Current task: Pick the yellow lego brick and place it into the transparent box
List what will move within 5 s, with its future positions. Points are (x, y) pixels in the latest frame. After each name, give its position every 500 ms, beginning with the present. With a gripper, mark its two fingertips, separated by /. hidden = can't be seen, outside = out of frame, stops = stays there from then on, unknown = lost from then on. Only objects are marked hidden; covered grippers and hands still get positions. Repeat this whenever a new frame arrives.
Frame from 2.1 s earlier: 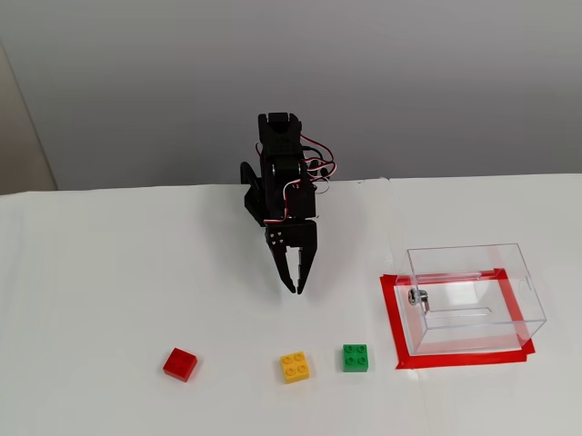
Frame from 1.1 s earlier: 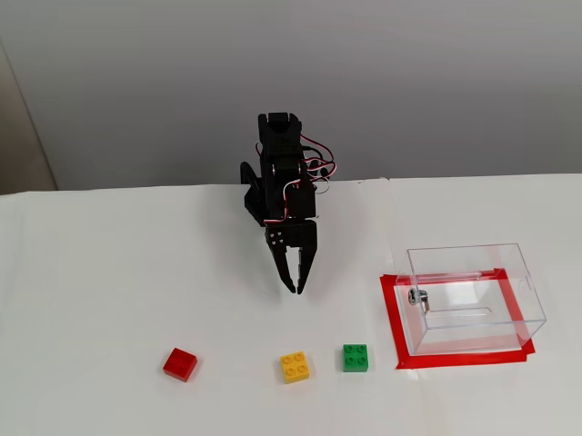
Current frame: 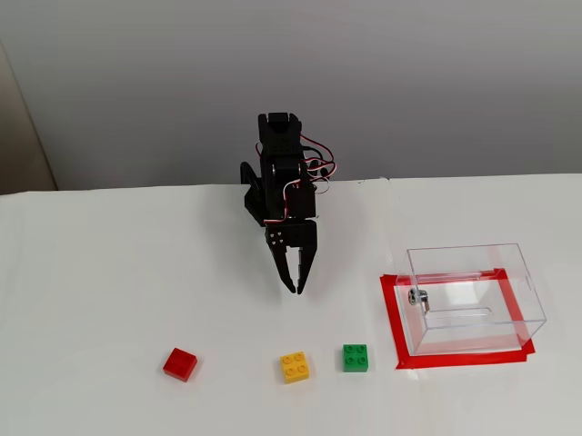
black robot gripper: (294, 292)/(299, 293) (294, 292)/(299, 293) (294, 291)/(299, 292) (263, 274)/(289, 274) (244, 287)/(271, 289) (240, 318)/(268, 321) (232, 332)/(280, 335) (235, 345)/(291, 347) (244, 358)/(299, 358) (249, 360)/(307, 359) (239, 357)/(309, 359)

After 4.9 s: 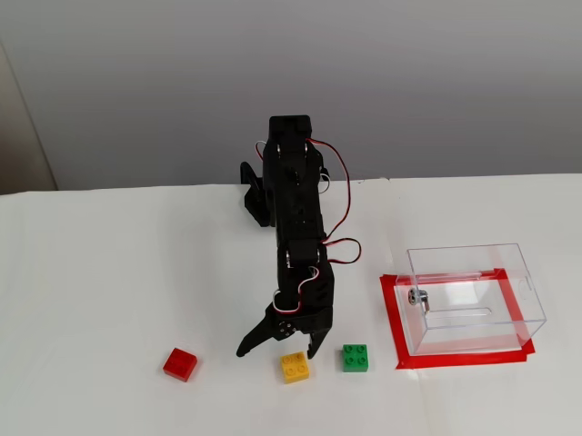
yellow lego brick: (295, 367) (295, 367) (295, 367) (295, 367) (295, 367) (296, 366) (328, 358) (411, 302) (465, 263) stops
black robot gripper: (239, 356)/(309, 358) (240, 362)/(310, 362) (241, 368)/(310, 367) (255, 369)/(310, 366) (273, 369)/(309, 364) (280, 368)/(310, 363) (310, 363)/(342, 353) (394, 313)/(420, 294) (452, 278)/(467, 254) stops

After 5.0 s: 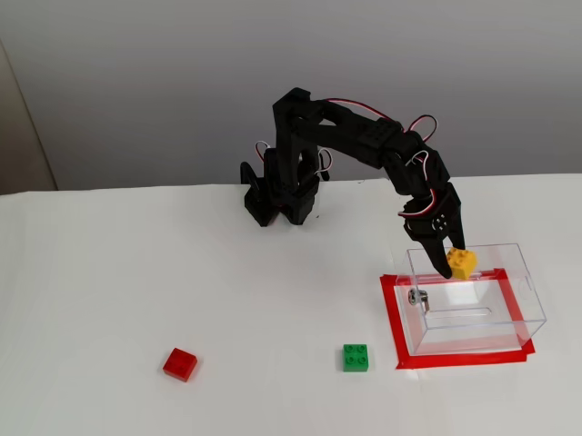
yellow lego brick: (461, 263) (469, 272) (477, 280) (484, 286) stops
black robot gripper: (448, 278)/(463, 255) (443, 279)/(458, 258) (437, 281)/(453, 261) (422, 281)/(438, 265) (369, 280)/(380, 271) (316, 278)/(323, 278) (304, 284)/(310, 285) (302, 291)/(308, 292) stops

